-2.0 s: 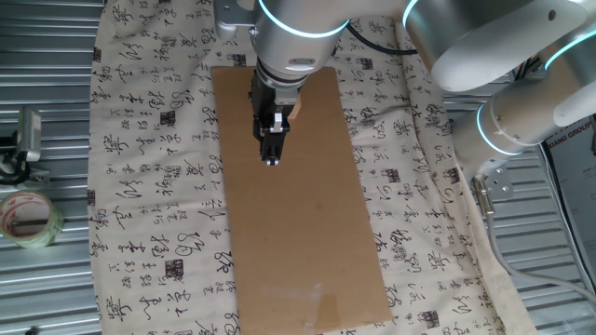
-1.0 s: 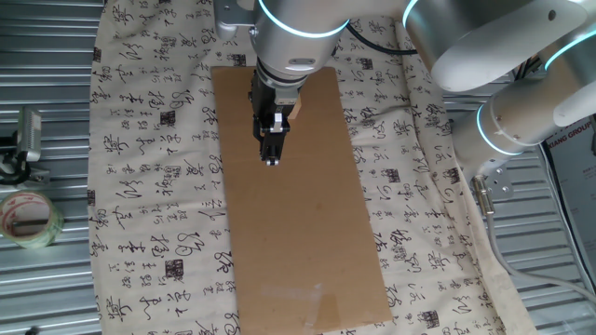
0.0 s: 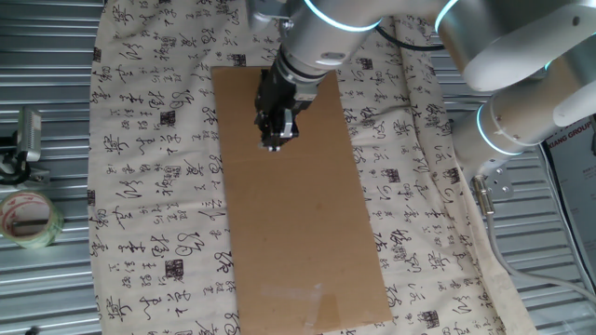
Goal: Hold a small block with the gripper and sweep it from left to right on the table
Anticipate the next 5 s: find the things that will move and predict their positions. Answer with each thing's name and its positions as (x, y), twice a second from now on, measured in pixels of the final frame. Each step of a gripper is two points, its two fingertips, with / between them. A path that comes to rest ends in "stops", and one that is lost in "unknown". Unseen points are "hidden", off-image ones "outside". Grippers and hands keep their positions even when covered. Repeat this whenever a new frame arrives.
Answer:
gripper: (263, 148)/(257, 118) (257, 137)/(257, 132) (257, 134)/(257, 134) (260, 135)/(260, 135) (260, 136)/(260, 136) (264, 134)/(264, 134) (269, 135)/(269, 135) (278, 138)/(278, 138) (280, 139)/(280, 139) (282, 136)/(282, 136) (283, 133)/(283, 133)

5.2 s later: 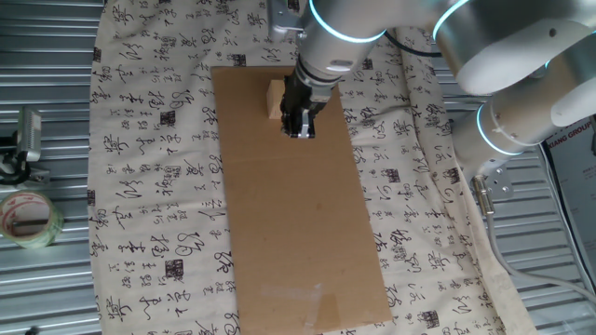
gripper: (285, 131)/(285, 131) (286, 126)/(286, 126) (288, 115)/(288, 115) stops

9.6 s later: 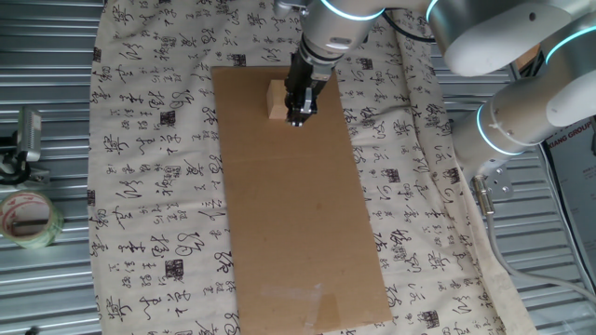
gripper: (288, 120)/(288, 104) (289, 120)/(288, 103) (293, 104)/(289, 82) (295, 107)/(290, 76) (294, 108)/(290, 75) (292, 105)/(288, 80) (293, 107)/(288, 75) (292, 108)/(286, 76) stops

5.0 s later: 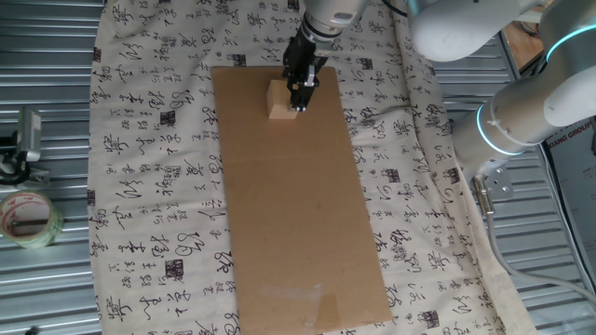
gripper: (290, 109)/(284, 79) (287, 111)/(283, 80) (285, 112)/(281, 82) (284, 114)/(279, 83) (283, 116)/(279, 85) (282, 118)/(278, 87) (283, 118)/(278, 87) (281, 115)/(278, 92) stops

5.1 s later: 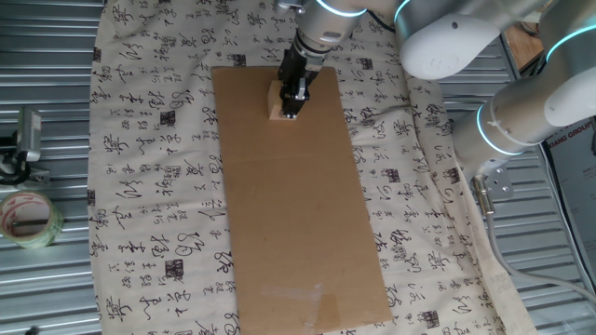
small wooden block: (284, 100) (284, 100) (284, 102) (285, 103) (286, 103) (285, 106) (285, 110) (285, 113) stops
gripper: (282, 115)/(279, 92) (282, 116)/(279, 94) (281, 118)/(279, 95) (283, 120)/(281, 97) (284, 118)/(281, 96) (281, 123)/(279, 100) (283, 125)/(280, 102) (283, 128)/(281, 105) stops

